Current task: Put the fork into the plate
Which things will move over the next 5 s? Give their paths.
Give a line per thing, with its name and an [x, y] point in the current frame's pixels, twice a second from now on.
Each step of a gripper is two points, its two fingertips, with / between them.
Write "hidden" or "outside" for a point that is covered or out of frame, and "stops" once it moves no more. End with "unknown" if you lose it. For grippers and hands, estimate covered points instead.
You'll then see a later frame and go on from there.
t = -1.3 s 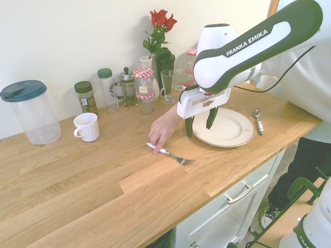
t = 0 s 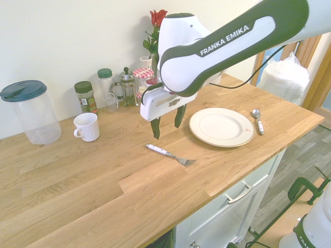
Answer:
white-handled fork: [171, 154] [171, 154] [171, 154] [170, 155] [167, 157] [167, 153] [185, 142] [208, 131] [220, 126] [216, 126] [214, 126]
robot gripper: [157, 139]/[177, 128] [150, 152]/[169, 139] [152, 154]/[167, 144] [154, 156]/[164, 149] [155, 153]/[159, 149] [154, 148]/[158, 144] [172, 135]/[177, 132] [196, 123]/[202, 121] [210, 118]/[215, 116] [207, 118]/[213, 116] [205, 119]/[210, 117]

